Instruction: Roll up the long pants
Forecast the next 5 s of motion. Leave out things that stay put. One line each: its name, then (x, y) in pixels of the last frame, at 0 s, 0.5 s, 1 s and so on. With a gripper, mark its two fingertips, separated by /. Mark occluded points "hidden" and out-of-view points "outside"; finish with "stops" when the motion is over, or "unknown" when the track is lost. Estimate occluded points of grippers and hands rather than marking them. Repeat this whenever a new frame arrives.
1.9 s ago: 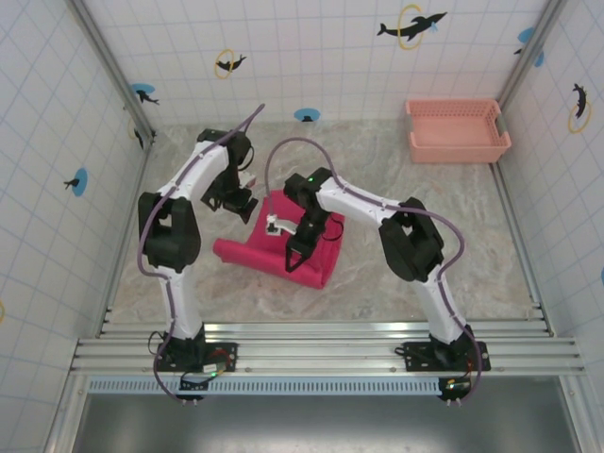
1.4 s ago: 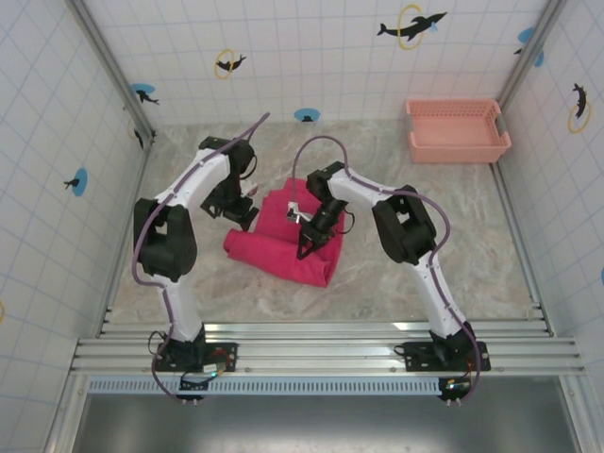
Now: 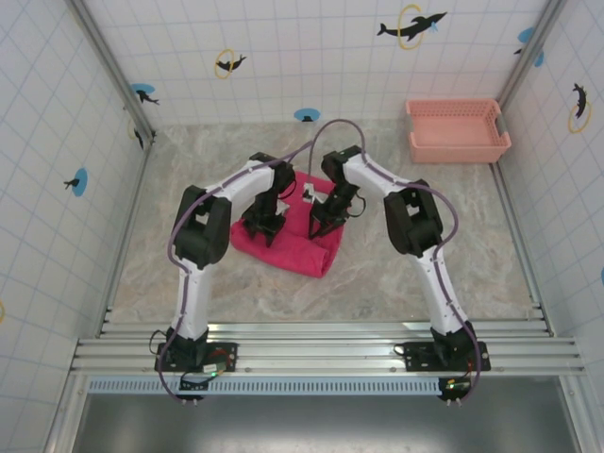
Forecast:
magenta long pants: (293, 228) (295, 225) (295, 222) (293, 224) (295, 240) (302, 235) (308, 229) (308, 226) (306, 223) (303, 220) (302, 219)
robot's left gripper: (254, 239)/(268, 246) (254, 239)/(269, 246) (254, 239)/(268, 247) (251, 236)/(272, 248) (234, 206)/(260, 221) (232, 205)/(260, 219) (265, 207)/(292, 220) (270, 219)/(295, 232) (270, 220)/(296, 232) (264, 222)/(290, 233) (262, 224)/(289, 235)
robot's right gripper: (311, 238)/(320, 236) (313, 273)/(318, 251) (306, 273)/(305, 252) (302, 263)/(302, 255) (295, 262)/(298, 258) (313, 248)/(317, 249) (320, 245)/(323, 247) (340, 228)/(352, 225) (327, 274)/(333, 252) (328, 270)/(332, 238) (323, 256)/(324, 226)

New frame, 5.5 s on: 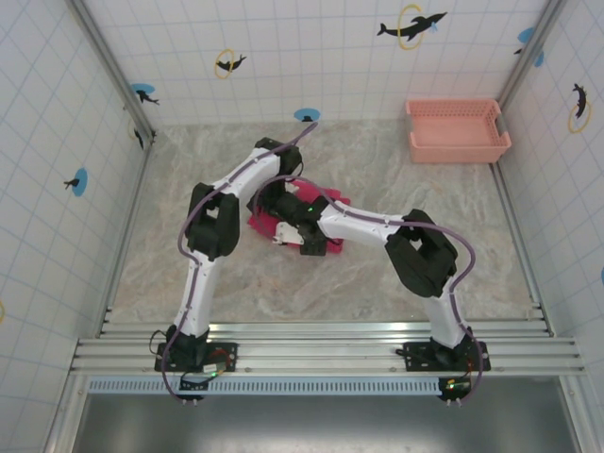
magenta long pants: (301, 218) (299, 230) (299, 227) (298, 221) (296, 217) (299, 220) (307, 222) (319, 222) (327, 223) (336, 221) (338, 220)
robot's left gripper: (261, 220)/(287, 232) (243, 206)/(270, 220) (242, 210)/(269, 222) (241, 212)/(270, 222) (239, 213)/(267, 222) (219, 199)/(249, 208) (231, 206)/(262, 215) (265, 200)/(295, 204) (292, 210)/(321, 211) (304, 214)/(332, 212) (310, 217)/(337, 213)
robot's right gripper: (314, 247)/(315, 236) (289, 262)/(293, 254) (310, 275)/(315, 249) (311, 268)/(311, 236) (302, 244)/(304, 231) (294, 247)/(300, 242) (309, 228)/(315, 231) (324, 230)/(328, 236) (330, 224)/(338, 234) (351, 224)/(374, 228) (343, 223)/(362, 229)

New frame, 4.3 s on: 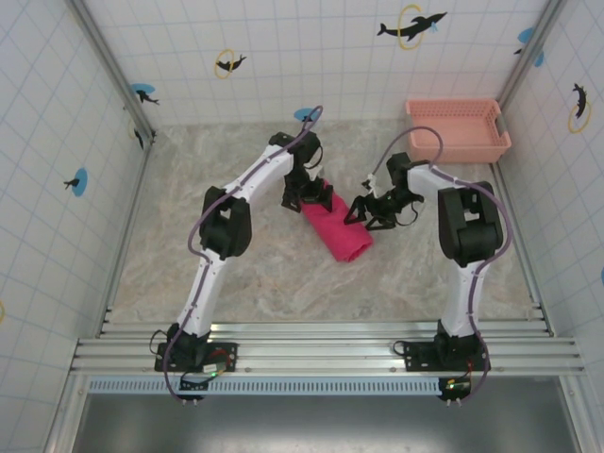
magenta long pants: (335, 222) (337, 220) (335, 217) (336, 217) (335, 213) (335, 204) (343, 190) (405, 113) (438, 106) (452, 115) (449, 129)
robot's left gripper: (301, 213)/(330, 212) (308, 215)/(335, 213) (322, 219)/(342, 214) (328, 222)/(342, 213) (331, 216)/(350, 198) (322, 204)/(342, 186) (274, 190)/(297, 174) (267, 208)/(292, 195) (255, 229)/(282, 218) (245, 226)/(274, 217) (244, 232)/(273, 222)
robot's right gripper: (344, 222)/(364, 229) (347, 224)/(369, 229) (332, 223)/(349, 232) (329, 224)/(337, 231) (330, 221)/(338, 227) (331, 208)/(340, 213) (339, 197)/(346, 202) (382, 119)/(389, 126) (445, 89)/(449, 99) (442, 108)/(444, 119) (439, 101)/(455, 127)

